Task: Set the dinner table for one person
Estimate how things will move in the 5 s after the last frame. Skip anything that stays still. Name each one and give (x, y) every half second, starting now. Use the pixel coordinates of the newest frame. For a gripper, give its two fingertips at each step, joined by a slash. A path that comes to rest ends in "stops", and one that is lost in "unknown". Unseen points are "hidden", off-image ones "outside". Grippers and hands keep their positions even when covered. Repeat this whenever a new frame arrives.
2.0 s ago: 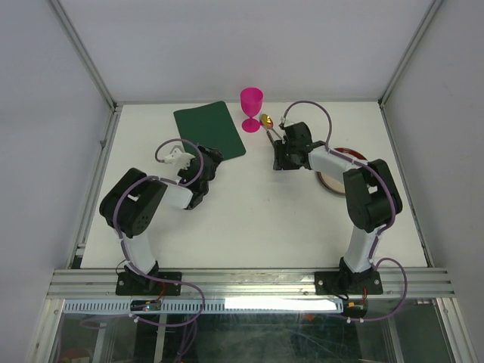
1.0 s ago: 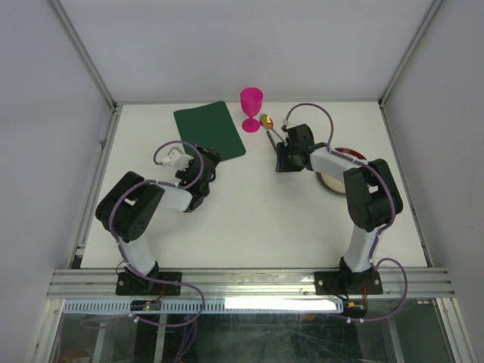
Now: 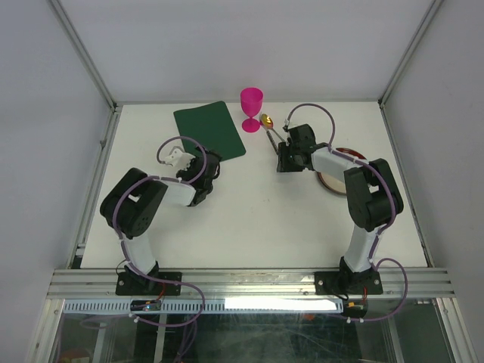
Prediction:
robot's left gripper: (200, 170)/(213, 151) (203, 164)/(216, 146) (204, 163)/(215, 145) (205, 162)/(213, 146) (207, 159)/(208, 158) (203, 149)/(204, 149) (190, 150)/(203, 137) (166, 158)/(186, 142) (163, 161)/(183, 145) stops
robot's right gripper: (278, 170)/(285, 170) (280, 170)/(287, 170) (280, 170)/(287, 170) (280, 171)/(287, 171) (280, 171)/(287, 171) (279, 172)/(285, 172) (265, 173)/(272, 173) (232, 151)/(239, 152) (238, 148)/(244, 150) (243, 146)/(249, 147) (242, 145)/(248, 146)

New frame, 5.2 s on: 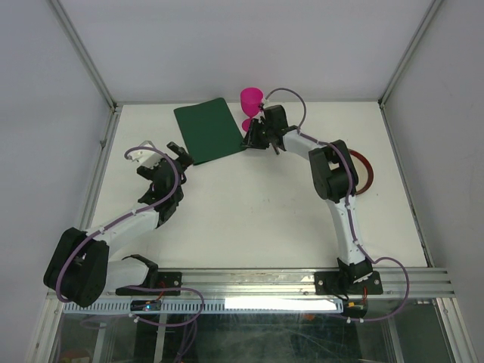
robot's left gripper: (160, 164)/(181, 148) (160, 165)/(180, 150) (161, 168)/(181, 152) (161, 167)/(181, 152) (161, 168)/(181, 152) (161, 169)/(181, 154) (161, 170)/(181, 154) (159, 170)/(179, 154) (156, 174)/(175, 158) (152, 175)/(170, 158) (149, 175)/(166, 158)
robot's right gripper: (242, 145)/(247, 146) (241, 146)/(246, 147) (240, 146)/(244, 147) (238, 145)/(242, 146) (234, 141)/(238, 142) (231, 142)/(235, 143) (231, 148)/(232, 149) (226, 155)/(226, 155) (205, 149)/(206, 149) (200, 145)/(202, 145) (201, 146)/(203, 146)

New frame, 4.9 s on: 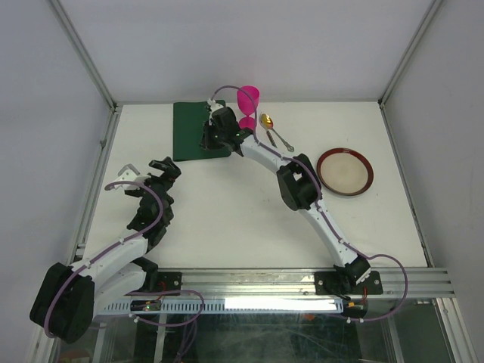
dark green placemat: (200, 130) (200, 130) (200, 143) (204, 160) (209, 171) (209, 171) (209, 171) (208, 170) (206, 169) (202, 167) (202, 167)
robot's left gripper: (149, 175)/(166, 157) (149, 177)/(166, 160) (147, 178)/(164, 160) (146, 177)/(162, 159) (150, 180)/(167, 163) (160, 180)/(179, 164) (164, 181)/(183, 166) (168, 181)/(186, 166) stops
robot's right gripper: (201, 146)/(203, 145) (203, 151)/(205, 151) (200, 163)/(202, 163) (207, 189)/(209, 188) (220, 190)/(231, 186) (247, 183)/(260, 181) (244, 190)/(256, 189) (236, 193)/(246, 193) (232, 194)/(237, 195) (234, 197)/(234, 197) (227, 192)/(236, 191)

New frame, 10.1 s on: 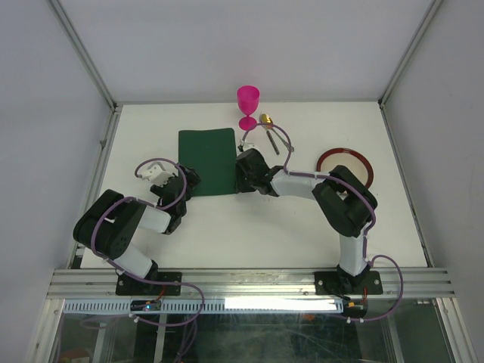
robot's left gripper: (176, 184)/(193, 169) (175, 184)/(192, 170) (175, 184)/(192, 170) (176, 185)/(193, 170) (172, 188)/(190, 173) (164, 174)/(182, 159) (177, 162)/(195, 151) (187, 162)/(206, 153) (192, 167)/(208, 157) stops
robot's right gripper: (234, 188)/(238, 187) (231, 189)/(234, 188) (225, 187)/(227, 186) (214, 185)/(219, 184) (204, 200)/(213, 198) (207, 202)/(217, 200) (237, 188)/(248, 189) (240, 188)/(251, 189) (234, 187)/(245, 188) (230, 184)/(240, 186) (229, 183)/(239, 183)

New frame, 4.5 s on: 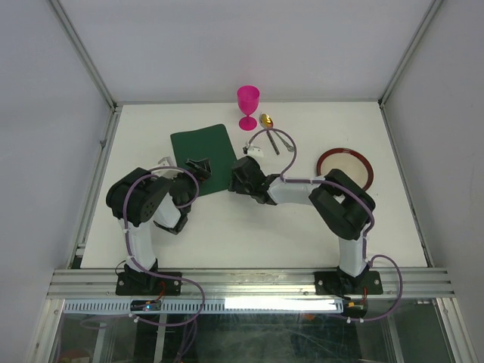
robot's right gripper: (230, 184)/(240, 185) (229, 183)/(239, 183) (237, 176)/(247, 176) (235, 177)/(245, 177) (233, 176)/(243, 177) (233, 176)/(242, 176) (231, 176)/(240, 177) (231, 176)/(240, 177) (228, 172)/(237, 172) (225, 172)/(231, 172) (227, 171)/(227, 171)

